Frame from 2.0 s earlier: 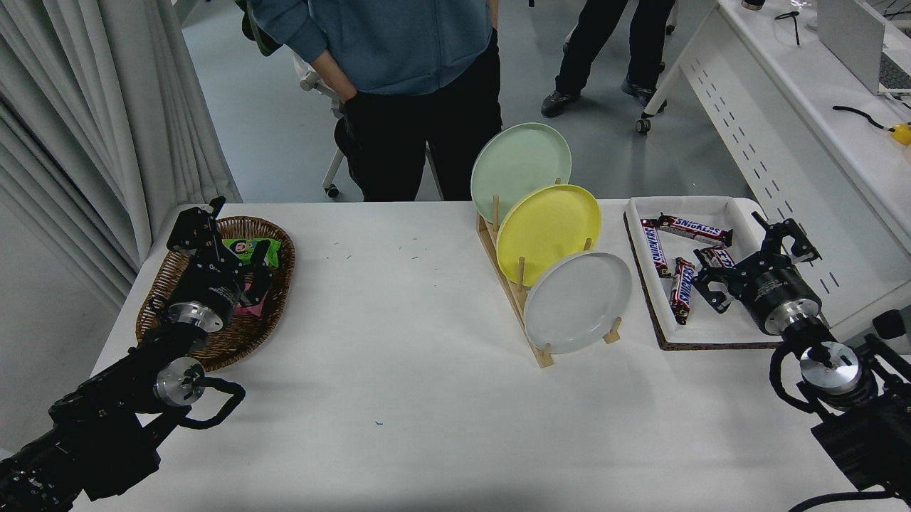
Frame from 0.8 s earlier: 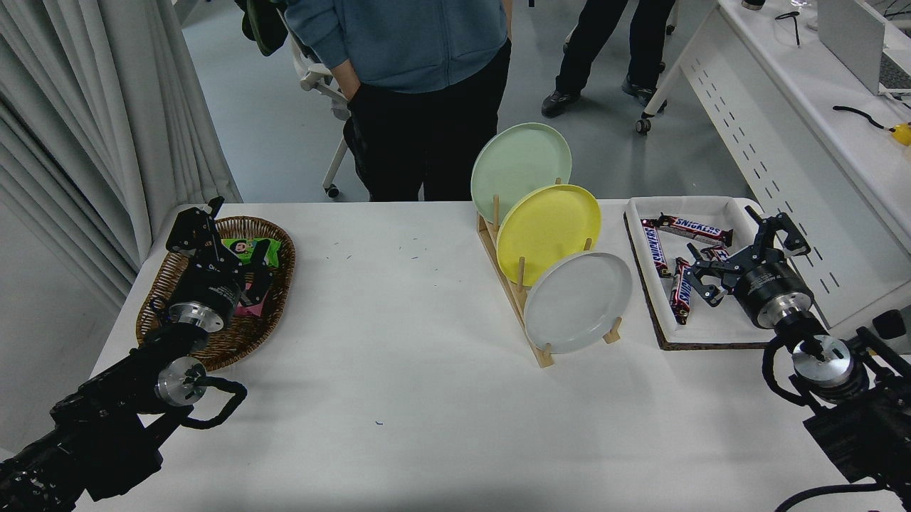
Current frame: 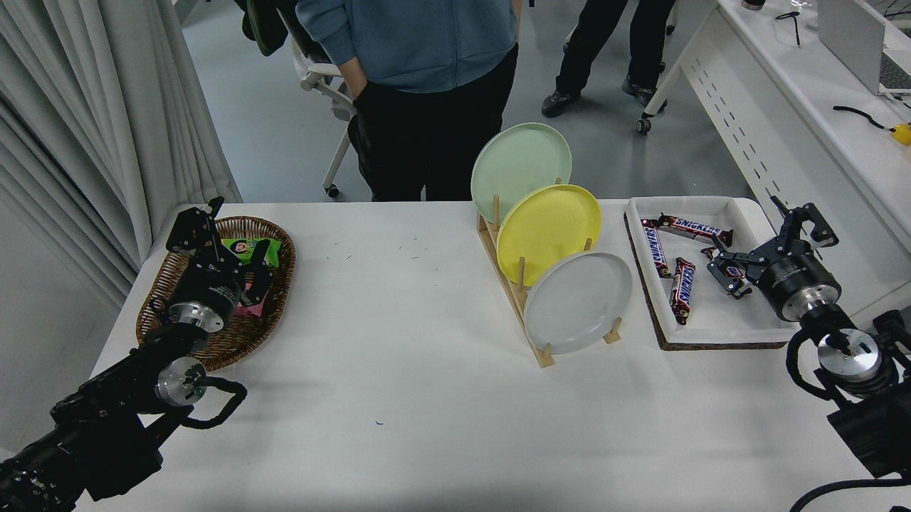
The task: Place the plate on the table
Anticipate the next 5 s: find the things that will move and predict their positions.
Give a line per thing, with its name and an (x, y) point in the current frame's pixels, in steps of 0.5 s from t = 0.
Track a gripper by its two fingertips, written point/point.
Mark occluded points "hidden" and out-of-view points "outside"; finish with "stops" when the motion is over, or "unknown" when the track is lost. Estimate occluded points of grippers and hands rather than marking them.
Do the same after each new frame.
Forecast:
robot's right gripper: (778, 203)/(721, 236) (804, 180)/(747, 219) (820, 130)/(779, 185) (796, 112)/(783, 174) (729, 139)/(739, 198) (639, 181)/(656, 238) (611, 196)/(629, 252) (593, 209)/(604, 267) (602, 212)/(609, 271) (588, 204)/(594, 262) (585, 228)/(592, 280)

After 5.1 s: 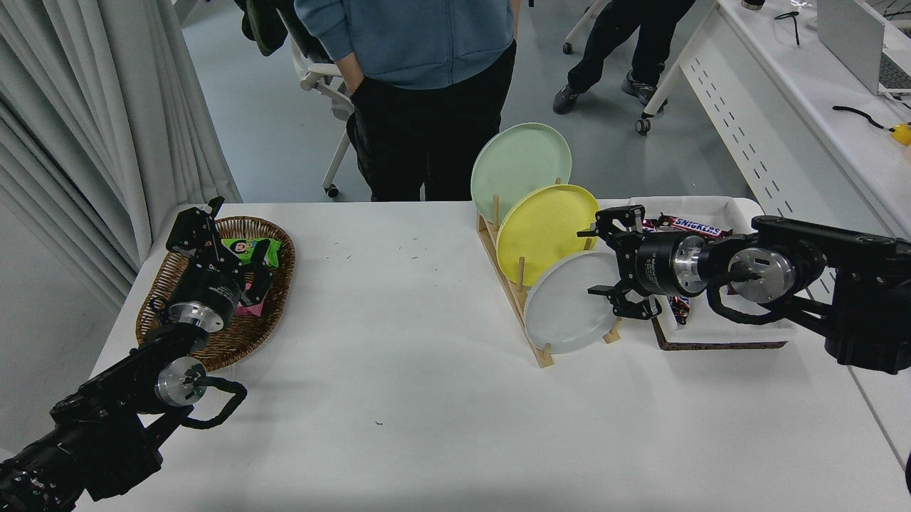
grey plate: (578, 303) (578, 303) (578, 303) (578, 303) (578, 303) (578, 303) (577, 303) (576, 299) (577, 268) (582, 189) (538, 197)
robot's right gripper: (586, 228)/(593, 281) (588, 228)/(593, 269) (586, 230)/(589, 255) (586, 234)/(588, 253) (587, 238)/(588, 256) (585, 240)/(586, 252) (588, 245)/(588, 248) (586, 246)/(586, 246) (587, 209)/(587, 209) (603, 114)/(603, 114) (582, 119)/(582, 119)

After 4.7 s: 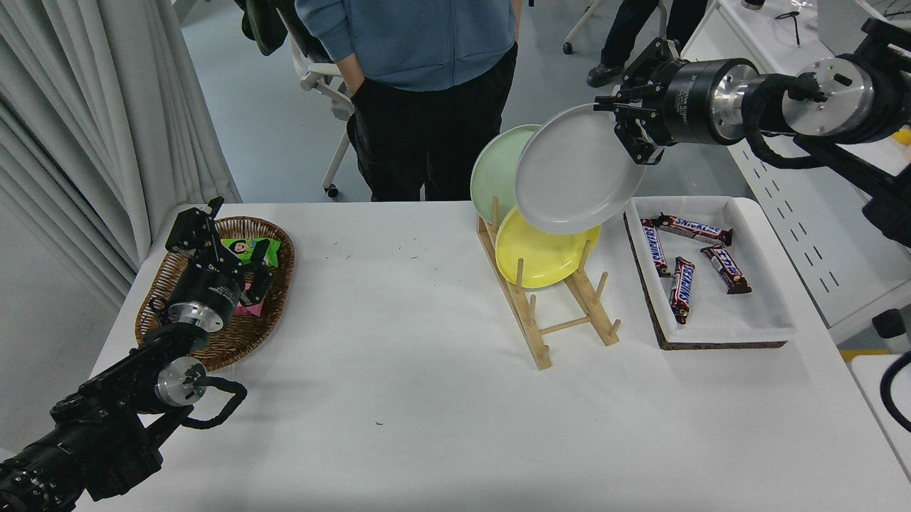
grey plate: (579, 169) (510, 216) (461, 269) (464, 330) (465, 384) (455, 398) (454, 402) (464, 430) (471, 431) (468, 407) (468, 401)
robot's right gripper: (606, 97)/(606, 97) (551, 142)/(551, 142) (502, 202)/(502, 202) (508, 276)/(508, 276) (509, 325)/(509, 325) (498, 350)/(498, 350) (501, 352)/(501, 352) (514, 391)/(514, 391) (522, 398)/(522, 398) (523, 378)/(523, 378) (527, 374)/(527, 374)

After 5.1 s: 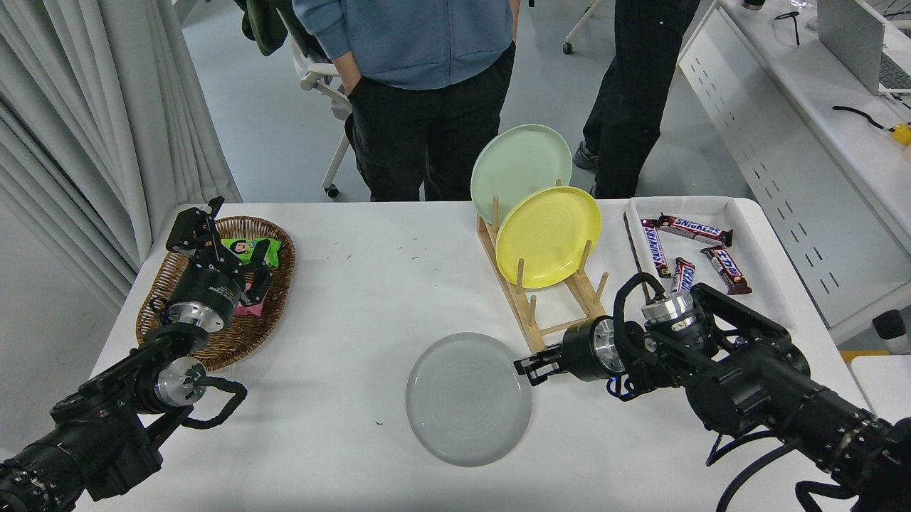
grey plate: (468, 400) (460, 407) (447, 412) stops
robot's right gripper: (525, 374)/(525, 374) (518, 382)/(518, 382) (505, 386)/(505, 386) (510, 384)/(491, 395) (514, 372)/(477, 404) (472, 353)/(444, 399) (489, 268)/(469, 324) (559, 101)/(536, 172) (647, 24)/(616, 105) (697, 65)/(645, 125) (710, 166)/(659, 213)

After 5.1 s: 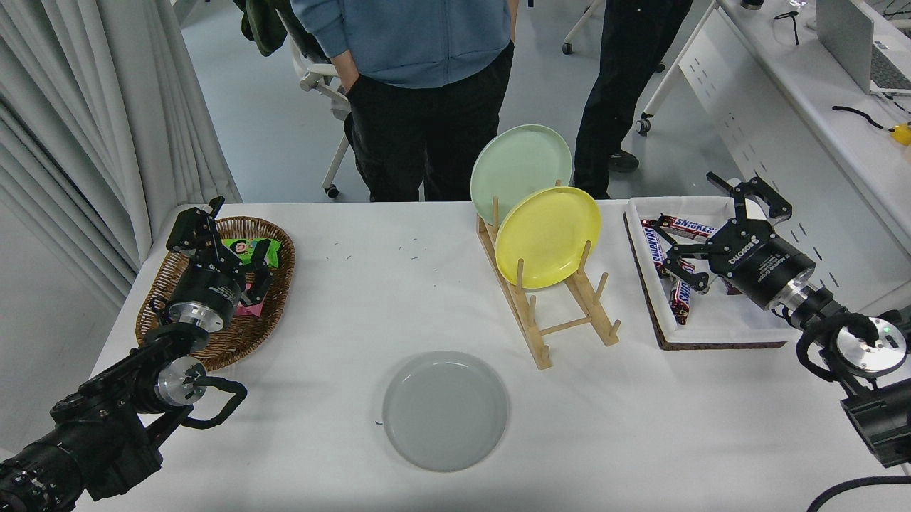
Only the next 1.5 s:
robot's right gripper: (710, 175)/(659, 221) (741, 217)/(687, 248) (734, 232)/(680, 258) (731, 237)/(677, 263)

